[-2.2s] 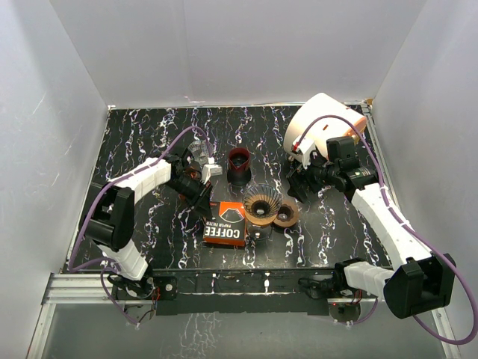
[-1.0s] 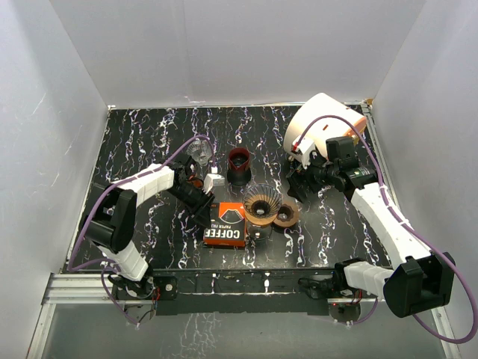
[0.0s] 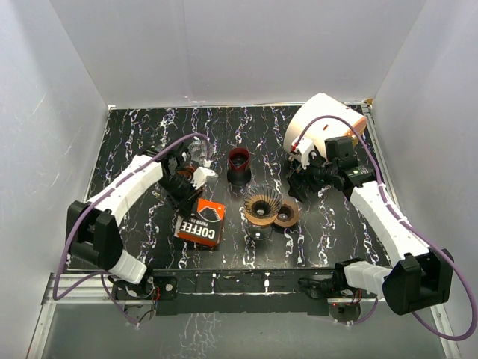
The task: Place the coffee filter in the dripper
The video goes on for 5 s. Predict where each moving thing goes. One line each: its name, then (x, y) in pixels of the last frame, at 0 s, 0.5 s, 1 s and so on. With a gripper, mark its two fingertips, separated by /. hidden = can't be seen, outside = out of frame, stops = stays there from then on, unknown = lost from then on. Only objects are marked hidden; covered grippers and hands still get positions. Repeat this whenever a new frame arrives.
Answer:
orange and black coffee filter box: (200, 222) (166, 217) (151, 203) (151, 198) stops
robot's left gripper: (189, 219)/(189, 220) (157, 217)/(157, 218) (135, 197)/(135, 198) (144, 193)/(145, 194) (152, 195)/(158, 202) (159, 196)/(166, 204) (159, 178)/(168, 188) (150, 175)/(158, 180) (152, 178)/(156, 181) (153, 182)/(156, 184) (154, 183)/(155, 183)

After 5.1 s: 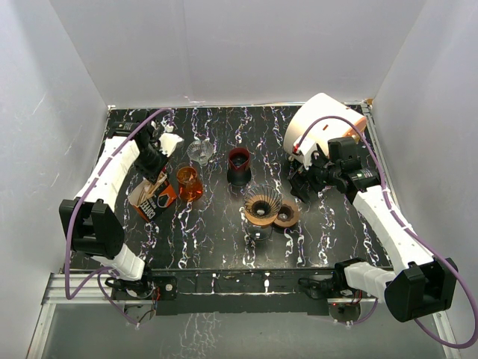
brown paper coffee filter: (149, 192) (149, 192) (149, 192) (150, 192) (150, 191) (151, 190) (151, 190) (152, 185) (157, 165) (184, 146) (219, 145)
robot's left gripper: (154, 183)/(155, 183) (153, 177)/(155, 178) (154, 183)/(157, 186) (154, 183)/(155, 184) (153, 177)/(154, 178) (151, 172)/(159, 178) (149, 178)/(156, 183) (151, 173)/(152, 174) (146, 159)/(147, 160) (170, 133)/(171, 133) (212, 135)/(212, 136)
robot's right gripper: (291, 192)/(308, 171) (291, 192)/(308, 171) (291, 192)/(308, 171) (291, 192)/(308, 171) (291, 192)/(308, 171) (291, 192)/(308, 171) (291, 192)/(308, 171) (291, 192)/(308, 171) (289, 178)/(305, 156) (270, 154)/(280, 126) (244, 157)/(247, 132)

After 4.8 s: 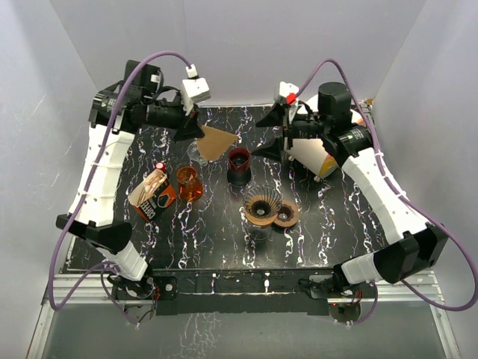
brown paper coffee filter: (215, 143) (226, 150) (233, 158) (234, 159) (234, 160) (244, 159) (254, 157) (257, 158) stops
robot's left gripper: (204, 133)/(204, 134) (220, 141)/(221, 142) (227, 147)/(227, 148) (228, 149)/(228, 150) (229, 149)/(229, 151) (225, 139)/(231, 164) (233, 153)/(236, 178) (238, 153)/(241, 174) (238, 155)/(240, 172) (235, 151)/(239, 173) (234, 152)/(238, 175)
robot's right gripper: (251, 150)/(255, 124) (241, 162)/(242, 150) (240, 160)/(240, 155) (241, 163)/(241, 159) (239, 164)/(239, 163) (257, 162)/(257, 160) (263, 162)/(263, 160) (263, 164)/(263, 162) stops

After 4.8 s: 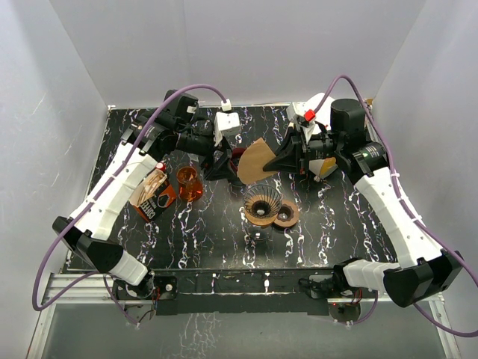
brown paper coffee filter: (256, 162) (256, 162) (256, 160) (255, 159) (255, 161) (255, 161) (255, 160) (254, 157) (254, 155) (251, 154) (244, 145)
robot's left gripper: (233, 153)/(236, 176) (236, 152)/(240, 175) (236, 152)/(239, 176) (234, 148)/(238, 173) (231, 146)/(236, 171) (236, 149)/(239, 173) (238, 147)/(242, 169) (247, 147)/(250, 165) (251, 152)/(252, 162) (251, 155)/(251, 157) (242, 145)/(243, 145)
robot's right gripper: (262, 167)/(262, 165) (262, 166)/(262, 165) (261, 165)/(261, 164) (261, 165)/(261, 163) (261, 166)/(261, 164) (261, 165)/(261, 164) (261, 165)/(261, 164) (260, 161)/(260, 159) (258, 160)/(258, 159) (257, 159)/(257, 157) (256, 145)/(265, 127)

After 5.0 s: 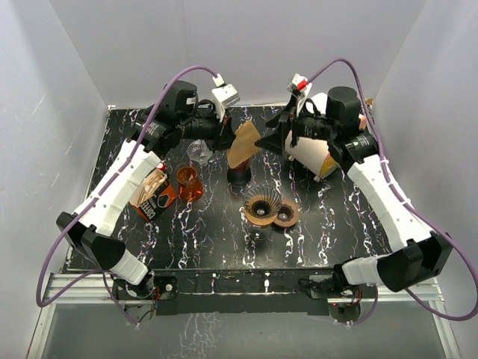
brown paper coffee filter: (243, 144) (246, 123) (245, 121) (246, 119) (249, 117) (251, 118) stops
robot's left gripper: (242, 143)/(242, 144) (246, 121)/(246, 122) (247, 116)/(248, 117) (245, 118)/(246, 118) (248, 117)/(249, 117) (251, 119)/(252, 119) stops
robot's right gripper: (255, 141)/(265, 123) (242, 131)/(259, 114) (242, 129)/(264, 112) (247, 125)/(270, 108) (243, 128)/(266, 111) (241, 131)/(264, 115) (244, 131)/(267, 116) (246, 130)/(269, 115) (247, 129)/(271, 114) (253, 125)/(276, 112) (252, 129)/(265, 120)

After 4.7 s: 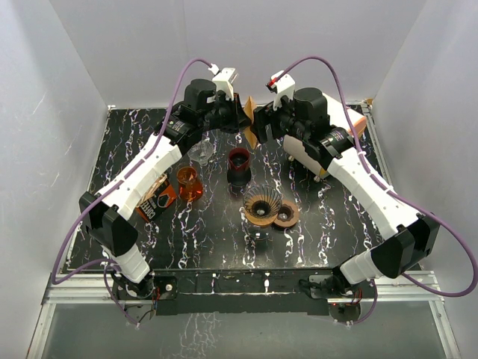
brown paper coffee filter: (250, 122) (252, 120) (254, 121) (256, 120) (258, 123) (259, 123) (261, 123) (261, 123) (261, 123) (263, 122) (265, 121)
robot's right gripper: (251, 127)/(272, 115) (254, 127)/(261, 123) (259, 126)/(260, 125) (263, 123)/(264, 123) (260, 125)/(267, 122) (262, 125)/(268, 122) (264, 124)/(266, 123) (265, 123)/(267, 123) (267, 122)/(268, 122) (270, 120)/(271, 120) (269, 117)/(271, 117)

